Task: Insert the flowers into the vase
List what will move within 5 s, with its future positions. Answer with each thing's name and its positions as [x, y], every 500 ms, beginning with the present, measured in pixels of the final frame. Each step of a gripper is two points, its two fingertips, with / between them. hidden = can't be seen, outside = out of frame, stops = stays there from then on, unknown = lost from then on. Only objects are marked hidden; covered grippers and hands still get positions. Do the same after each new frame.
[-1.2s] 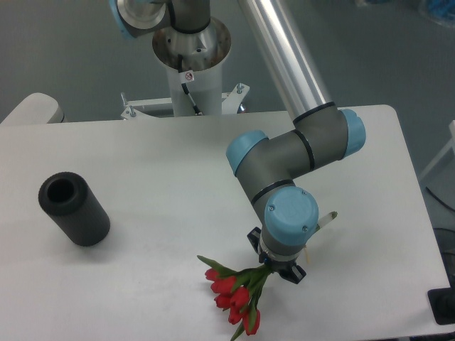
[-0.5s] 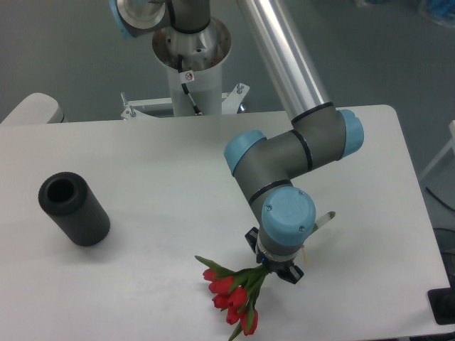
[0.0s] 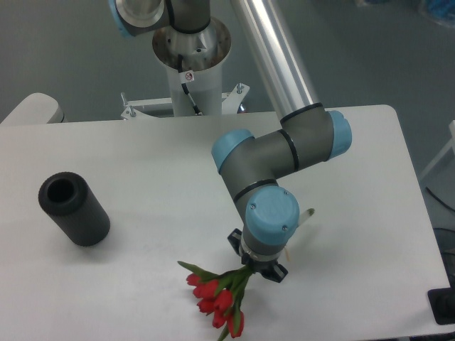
red tulip bouquet: [230, 285] [195, 282] [140, 278] [73, 263] [38, 216] [14, 171] [5, 148] [1, 145] [0, 153] [1, 164] [12, 171]
gripper: [255, 266]/[254, 266] [225, 264]/[225, 264] [166, 260]/[166, 260] [111, 251]/[111, 251] [41, 219]/[41, 219] [18, 181]/[18, 181] [8, 163]/[8, 163] [1, 159]/[1, 159] outside [9, 175]/[9, 175] [23, 182]/[23, 181]

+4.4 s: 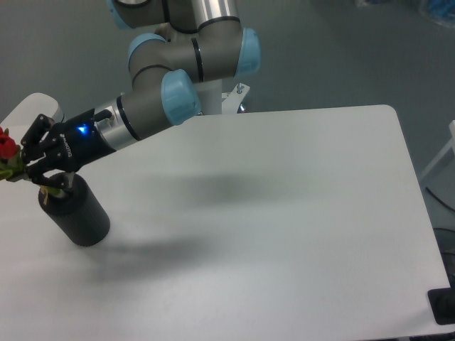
red tulip bouquet: [0, 163] [11, 170] [22, 177] [33, 184] [35, 181] [35, 176] stops
gripper: [7, 175]/[7, 175] [21, 181]/[21, 181] [43, 192]/[42, 188] [57, 202]/[54, 194] [71, 211]/[61, 179] [83, 208]/[70, 173] [106, 207]/[88, 170] [152, 221]/[128, 184] [226, 249]/[196, 218] [280, 267]/[248, 239] [298, 272]/[267, 243]

